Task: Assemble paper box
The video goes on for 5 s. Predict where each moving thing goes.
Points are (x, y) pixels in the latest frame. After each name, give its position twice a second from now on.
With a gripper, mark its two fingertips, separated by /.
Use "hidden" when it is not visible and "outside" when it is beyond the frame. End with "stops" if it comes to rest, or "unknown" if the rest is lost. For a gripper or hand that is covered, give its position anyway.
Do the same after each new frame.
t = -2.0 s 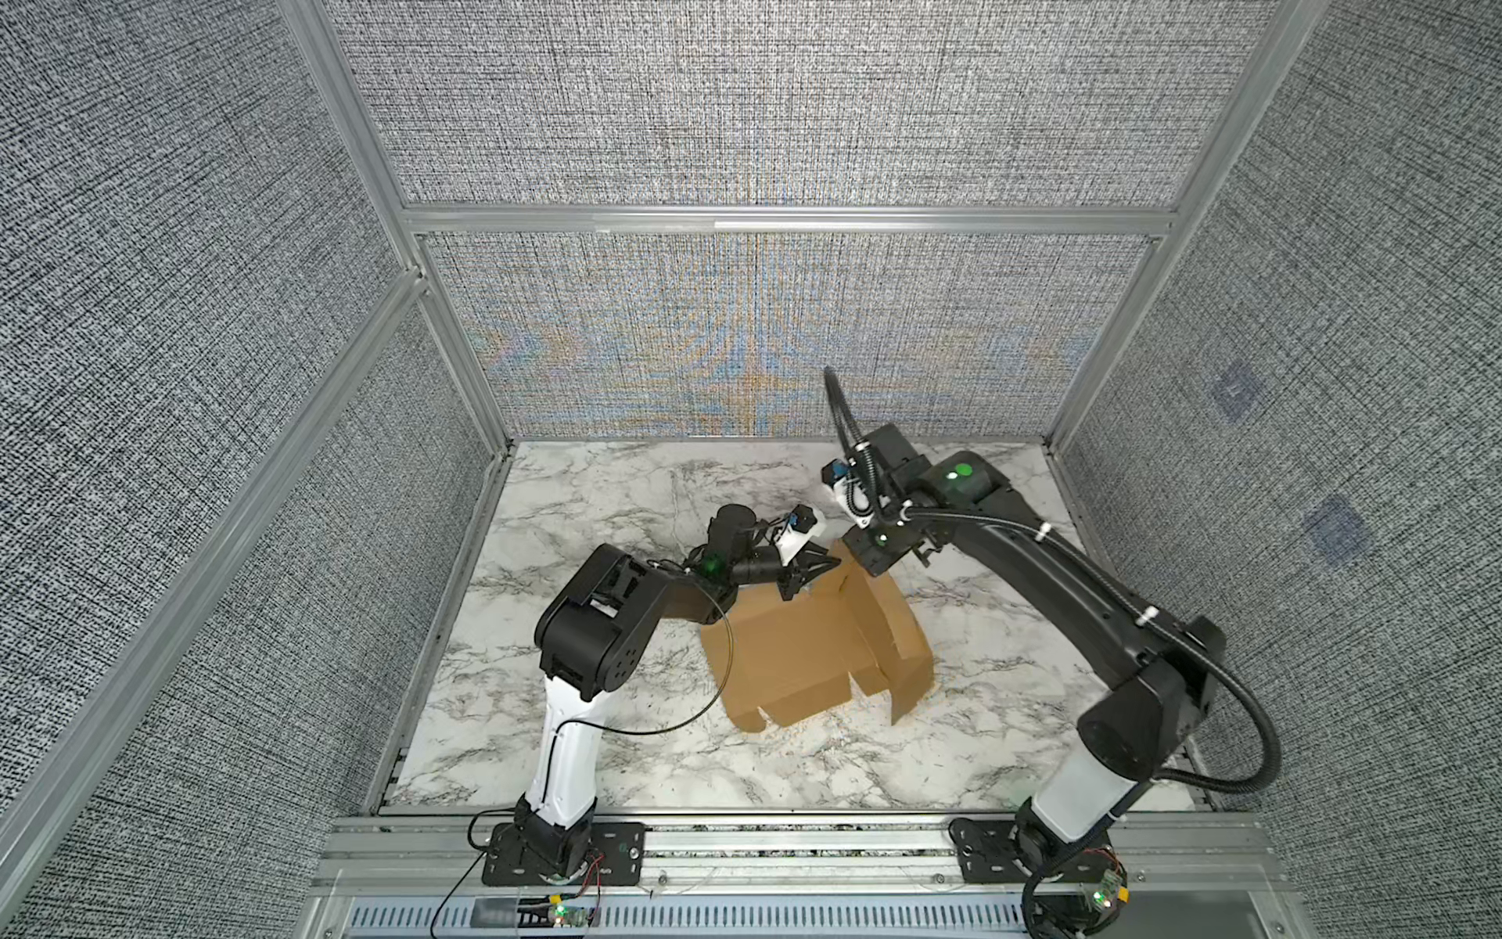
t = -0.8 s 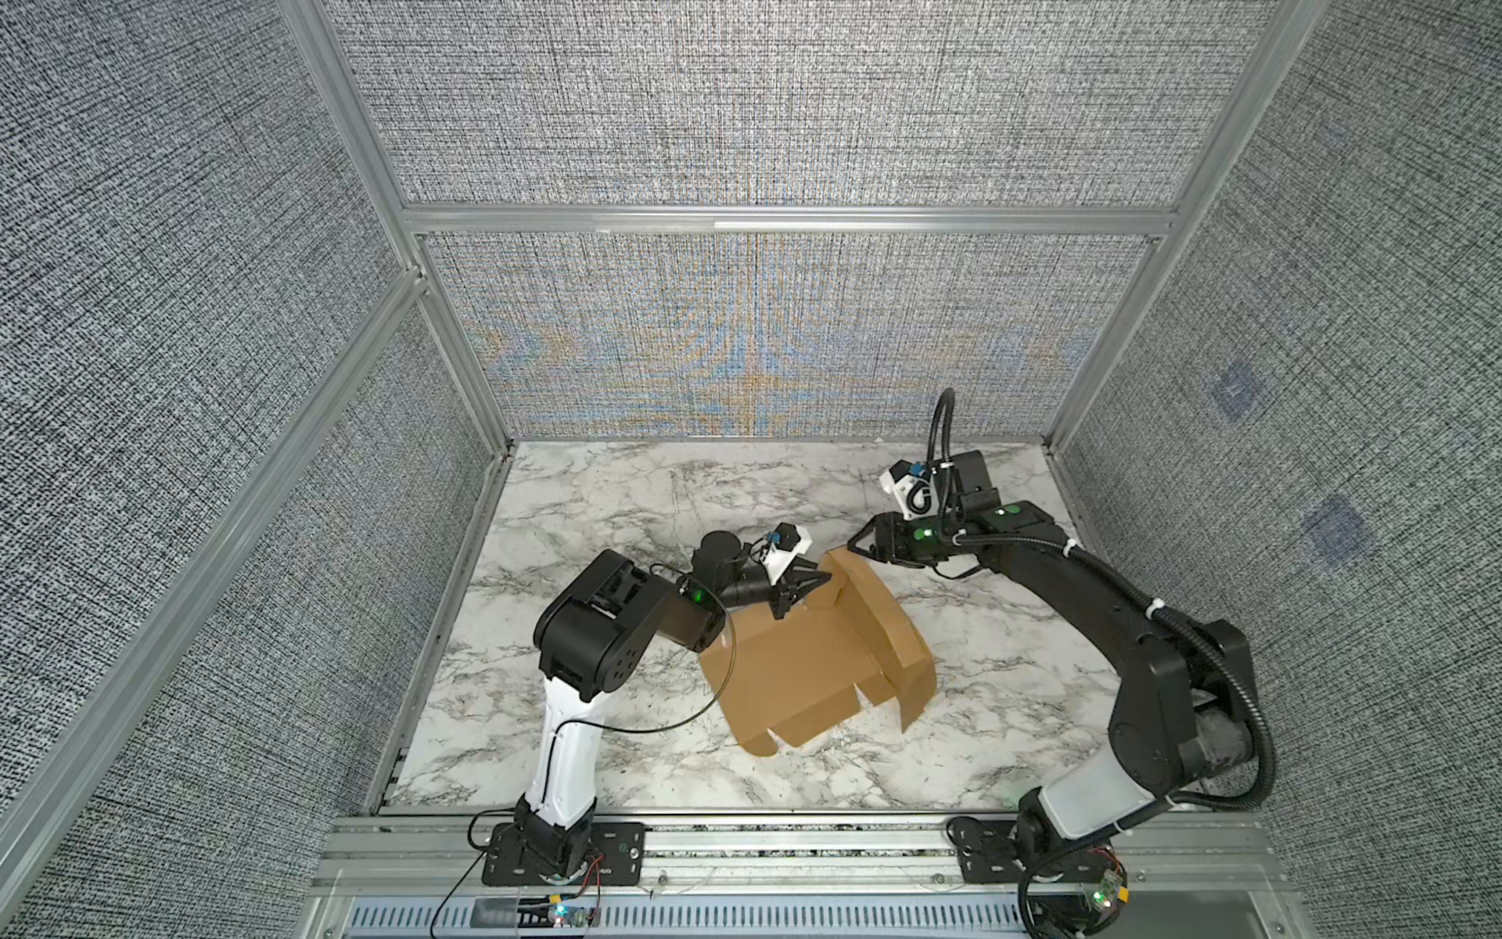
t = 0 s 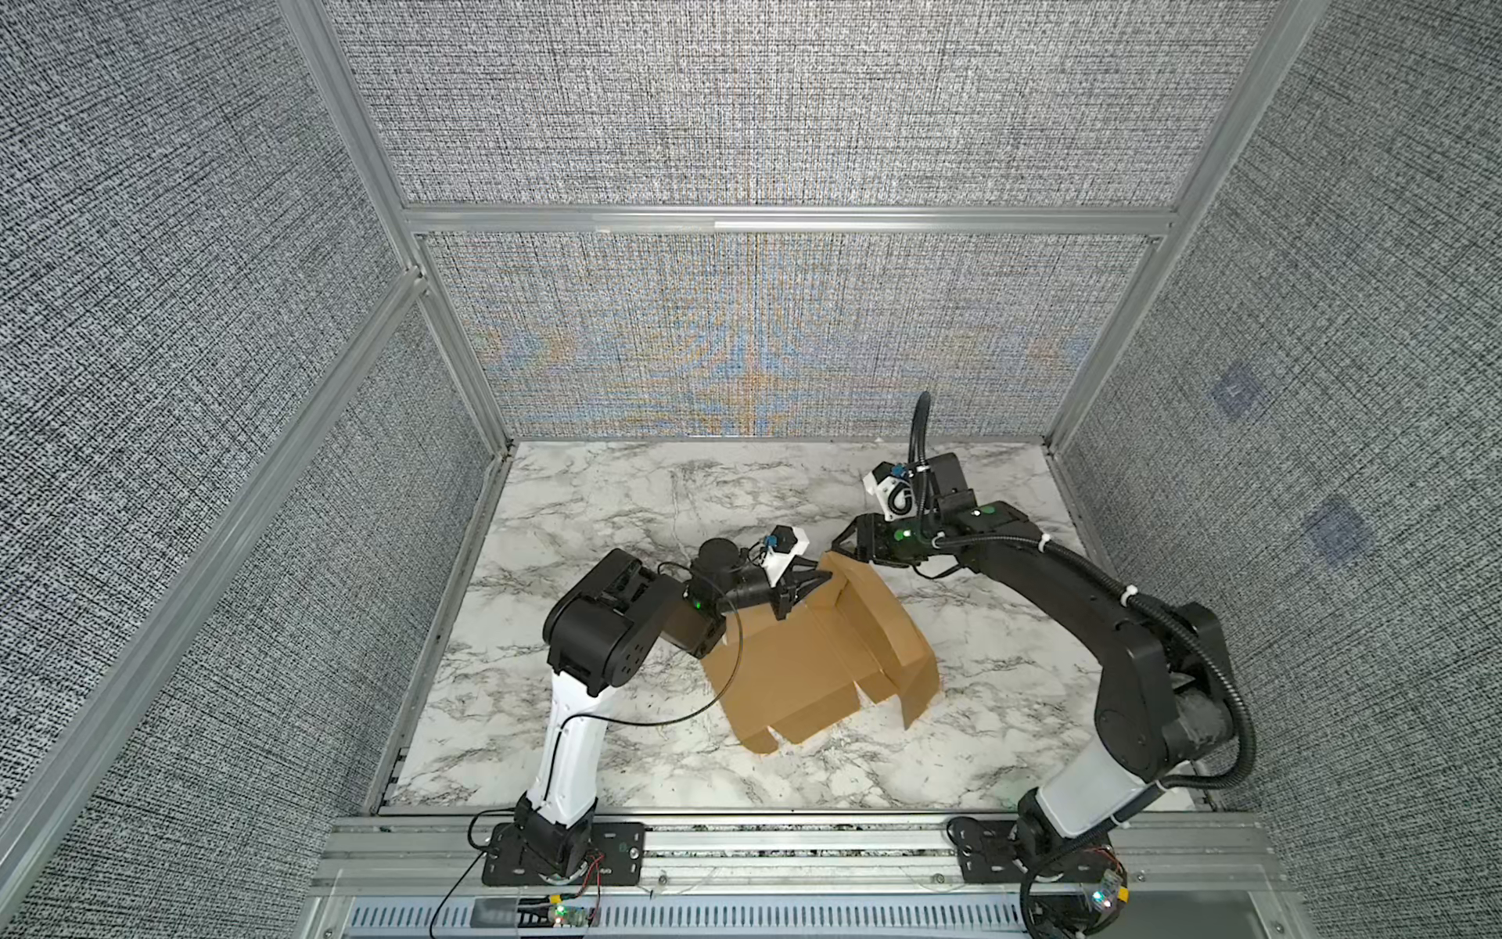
robot's left gripper: (827, 567)/(831, 575) (825, 570)/(830, 578) (824, 571)/(829, 578) (826, 571)/(830, 578) (831, 576)/(836, 583) (835, 578)/(836, 579) (838, 582)/(840, 585) (842, 580)/(846, 585) (845, 582)/(846, 584) stops
robot's right gripper: (835, 546)/(857, 550) (836, 547)/(858, 551) (832, 550)/(854, 555) (830, 552)/(852, 556) (830, 551)/(853, 555) (832, 551)/(855, 555) (835, 551)/(858, 556) (839, 559)/(861, 565) (866, 545)/(889, 552) (865, 584)/(884, 591) (850, 598)/(866, 603)

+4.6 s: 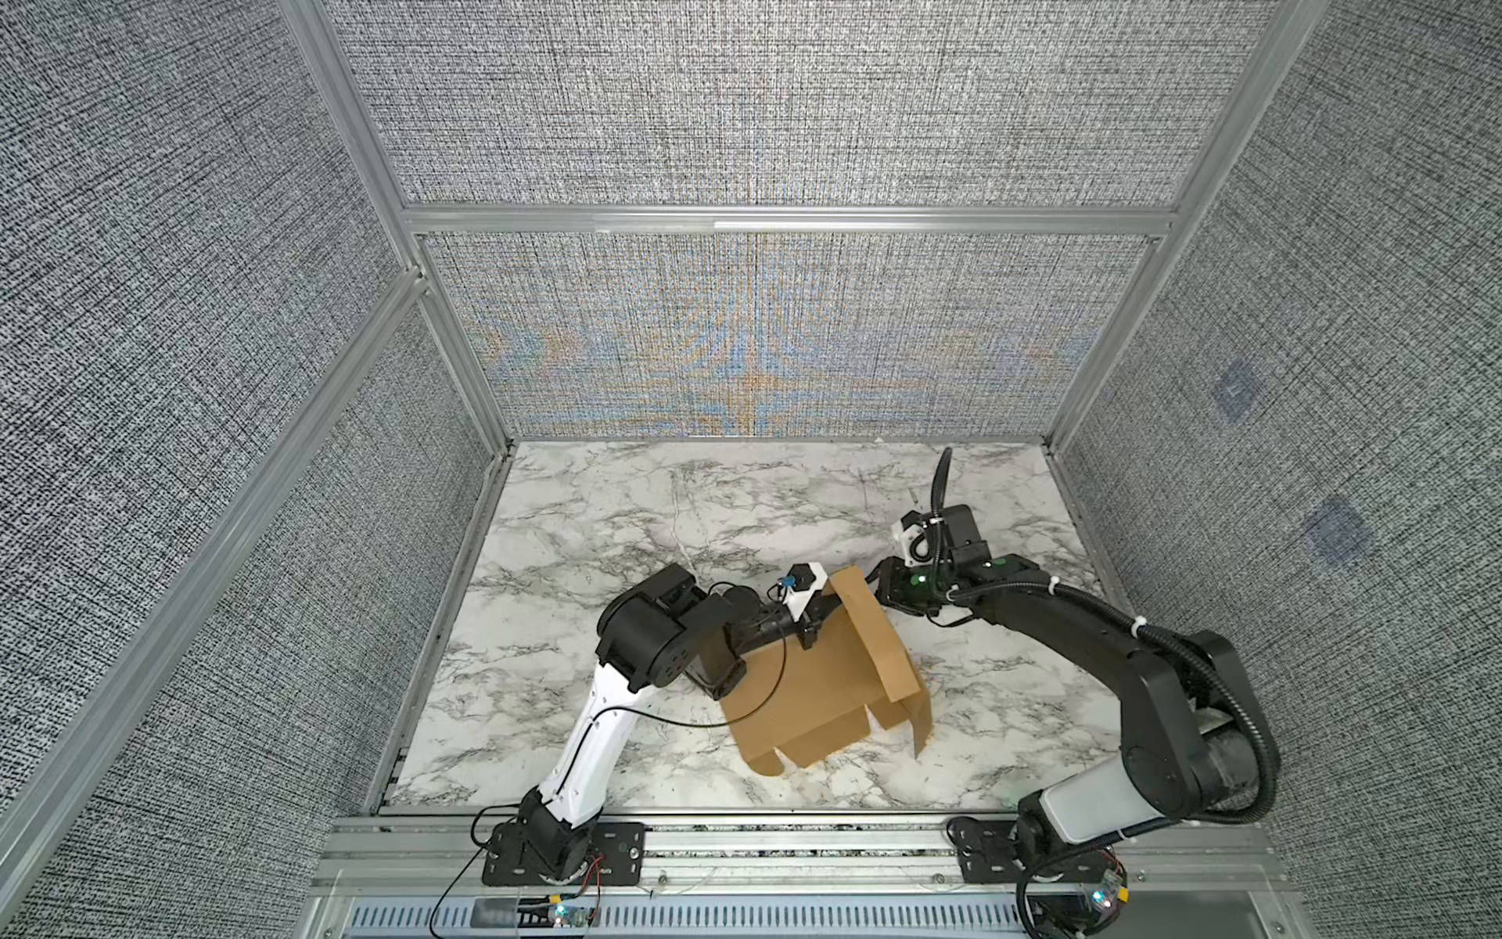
brown cardboard box: (829, 671) (822, 673) (816, 673) (814, 672) (814, 674) (818, 676) (821, 678) (801, 655) (774, 627) stops
robot's left gripper: (847, 591)/(848, 593) (847, 592)/(848, 594) (836, 594)/(843, 603) (840, 595)/(842, 596) (836, 595)/(841, 604) (836, 601)/(841, 609) (839, 606)/(840, 609) (829, 524)/(831, 526) (783, 560)/(784, 562) (773, 556)/(782, 572) (774, 524)/(787, 548)
robot's right gripper: (859, 588)/(876, 594) (851, 599)/(868, 604) (853, 612)/(869, 618) (848, 613)/(864, 617) (854, 616)/(869, 621) (851, 634)/(867, 638) (851, 623)/(867, 627) (913, 581)/(934, 587) (929, 565)/(953, 567) (887, 564)/(908, 565) (889, 566)/(911, 568)

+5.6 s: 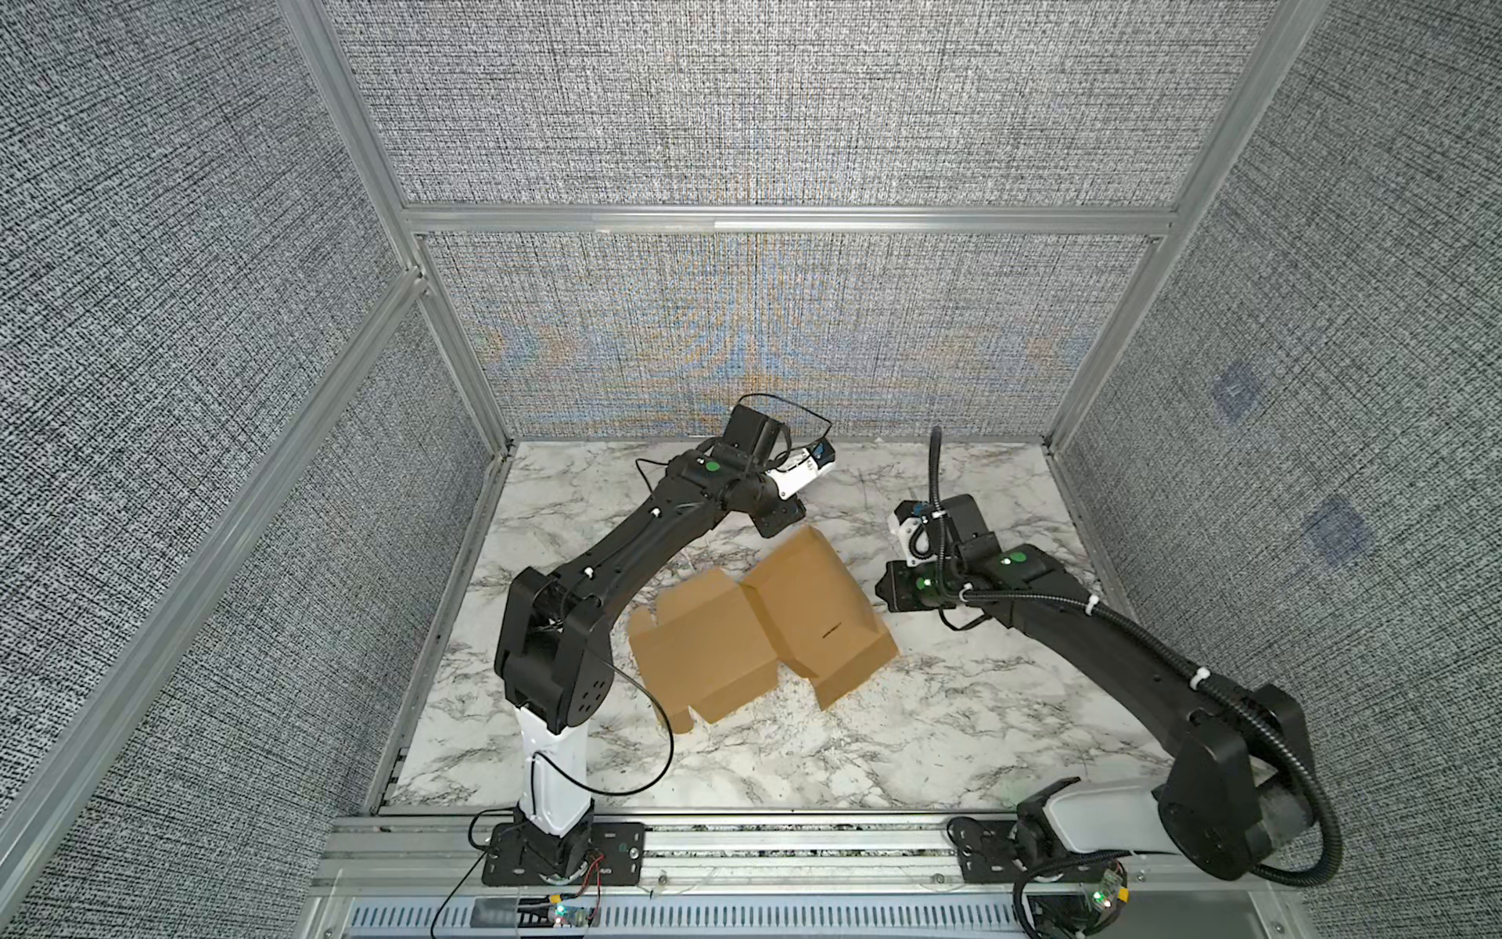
brown cardboard box: (763, 627) (763, 627) (770, 625) (776, 623) (789, 610) (804, 589) (809, 581) (814, 572) (812, 577) (811, 575) (806, 563)
robot's left gripper: (786, 493)/(801, 516) (786, 524)/(800, 547) (676, 553)/(704, 572) (653, 549)/(684, 564) (650, 538)/(682, 553) (657, 538)/(686, 556) (701, 584)/(721, 594) (712, 517)/(731, 524) (715, 515)/(732, 510) (739, 505)/(750, 506) (745, 492)/(746, 492)
robot's right gripper: (876, 590)/(882, 590) (866, 610)/(867, 610) (858, 564)/(872, 563) (846, 565)/(855, 563) (884, 587)/(885, 587) (909, 598)/(910, 598) (912, 608)/(912, 608) (905, 605)/(906, 606) (900, 609)/(901, 609) (899, 607)/(900, 608) (886, 597)/(909, 609)

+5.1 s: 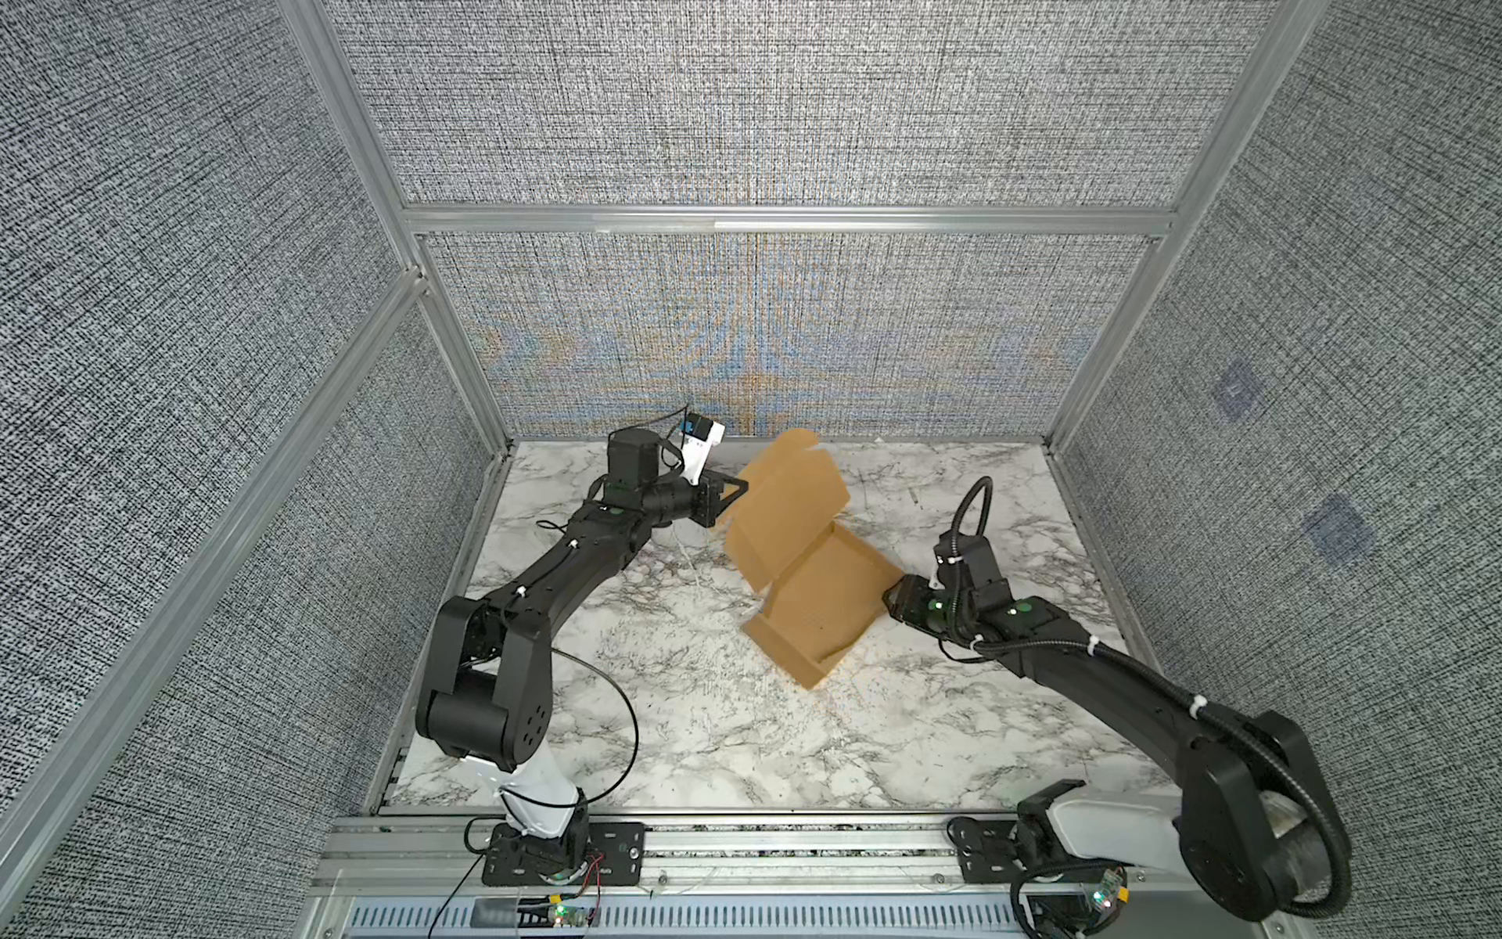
robot's right gripper: (885, 596)/(908, 607) (806, 625)/(827, 609) (781, 642)/(788, 615) (793, 644)/(800, 617) (793, 642)/(799, 622) (795, 629)/(798, 625) (800, 616)/(801, 614) (801, 611)/(805, 607) (788, 606)/(806, 592) (737, 589)/(763, 576) (725, 594)/(753, 582)

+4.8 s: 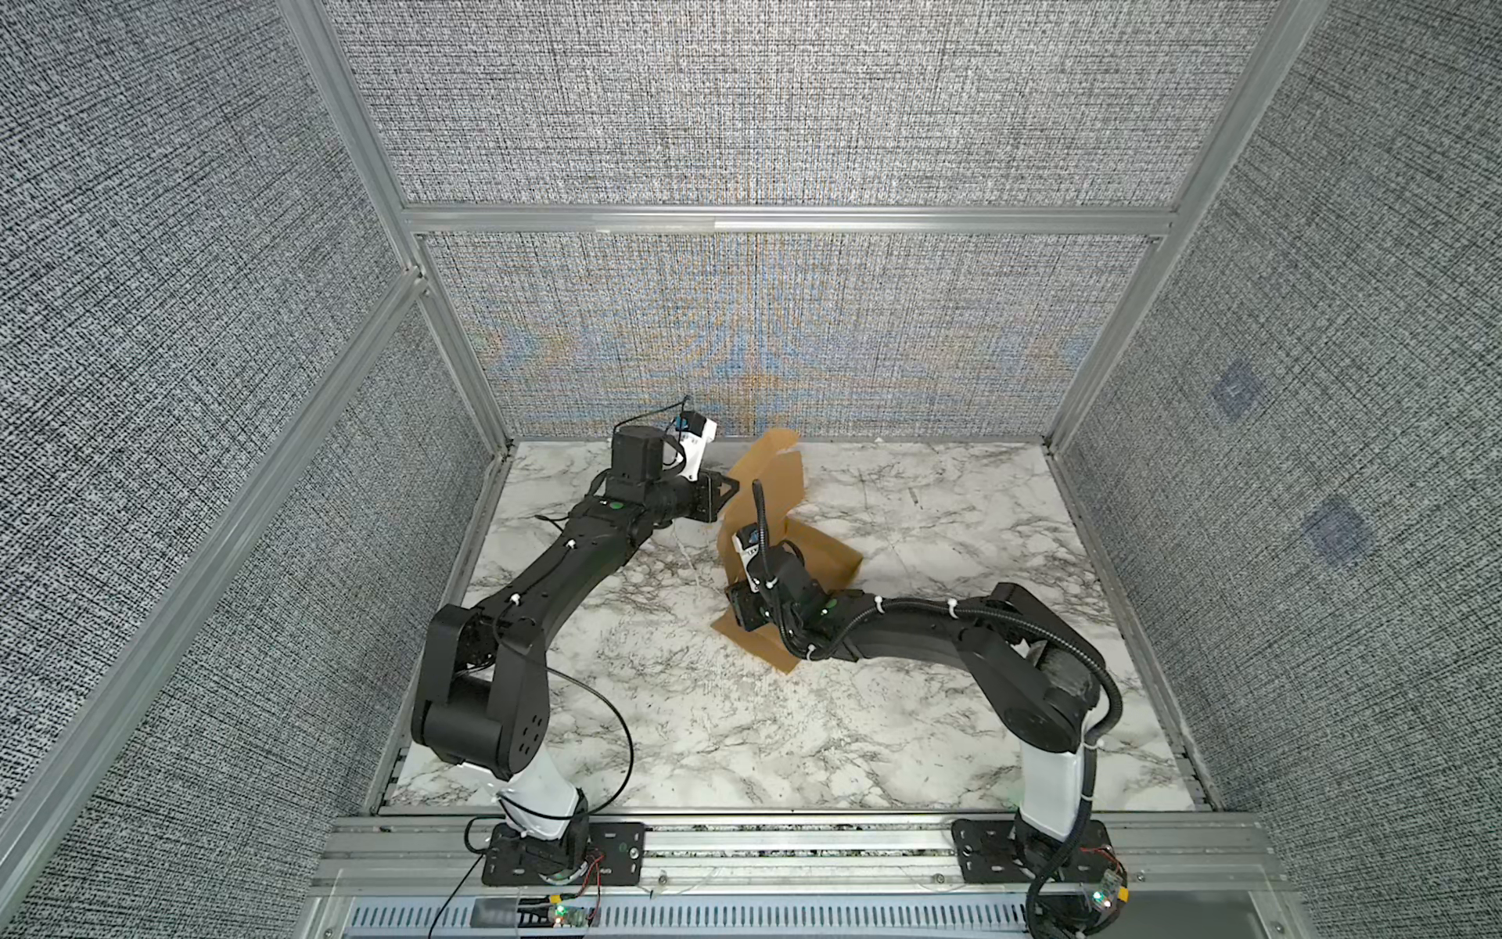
robot's right gripper: (727, 589)/(755, 577) (733, 591)/(754, 583) (753, 593)/(771, 586) (762, 586)/(786, 578) (764, 571)/(788, 564) (762, 567)/(785, 559) (766, 564)/(790, 556) (773, 557)/(798, 547) (739, 659)/(760, 627) (750, 667)/(765, 636) (766, 630)/(767, 629)

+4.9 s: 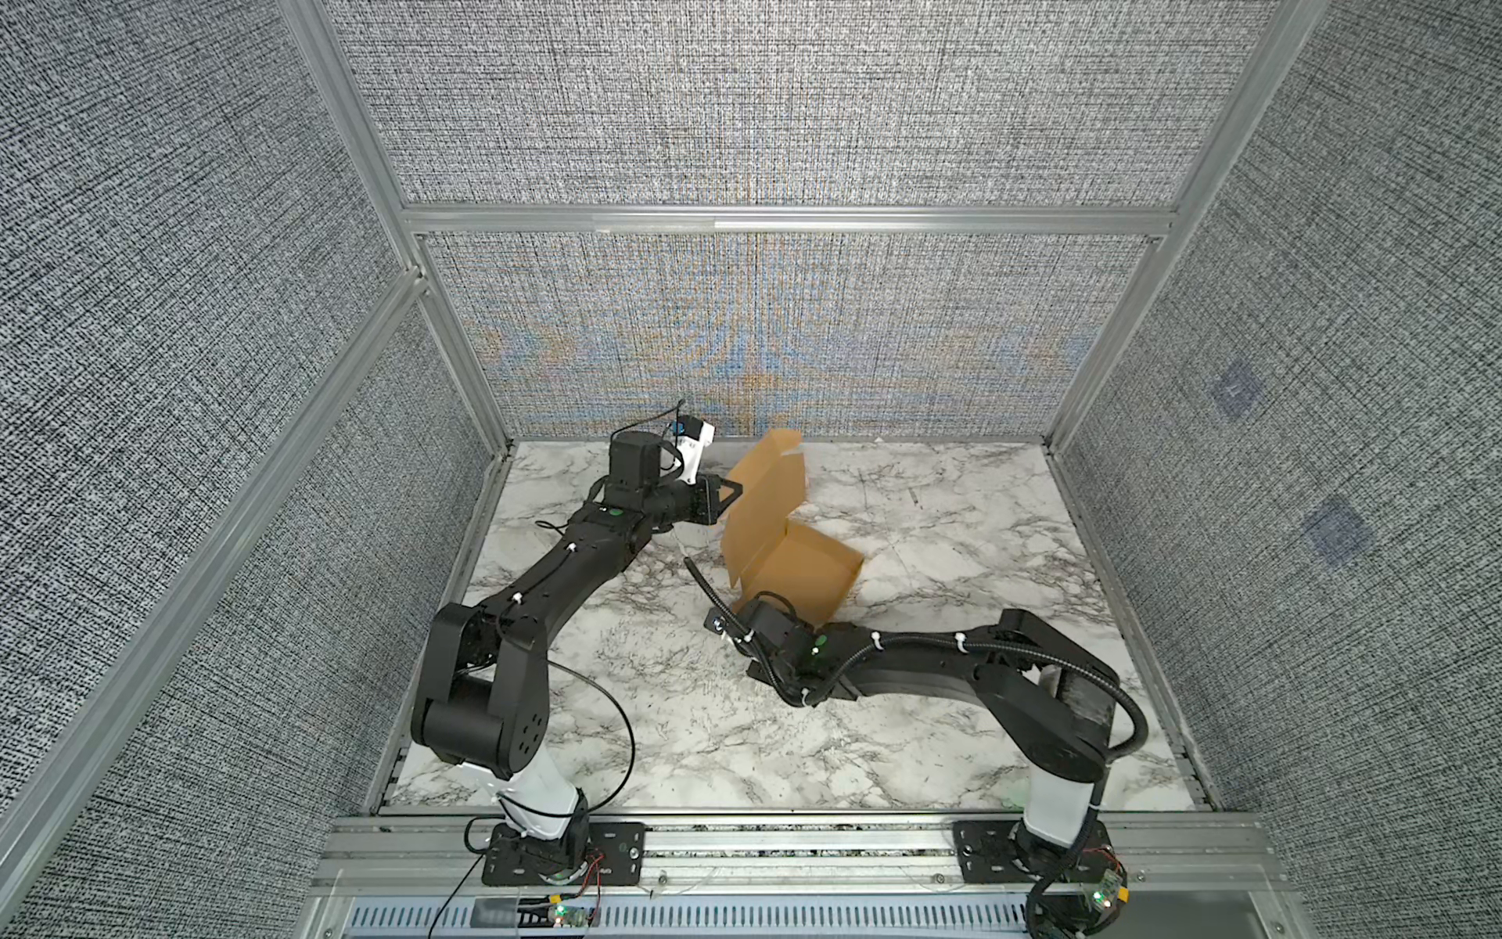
brown cardboard box: (784, 540) (789, 531) (794, 528) (797, 533) (798, 536) (800, 537) (802, 538) (800, 538) (802, 536) (810, 532) (824, 525)
robot's left gripper: (738, 489)/(740, 489) (744, 490)/(747, 490) (746, 490)/(749, 491) (745, 493)/(746, 493) (751, 496)/(752, 496) (753, 498)/(754, 499) (749, 496)/(750, 496) (746, 498)/(748, 498) (751, 496)/(752, 496) (761, 497)/(761, 497) (760, 481)/(774, 494)
robot's right gripper: (764, 636)/(765, 634) (774, 615)/(775, 614) (789, 605)/(789, 604) (791, 623)/(791, 623) (796, 626)/(796, 625) (799, 631)/(799, 630) (802, 633)/(802, 632) (803, 635)/(804, 634) (807, 622)/(807, 622) (813, 605)/(813, 605) (820, 599)/(821, 599)

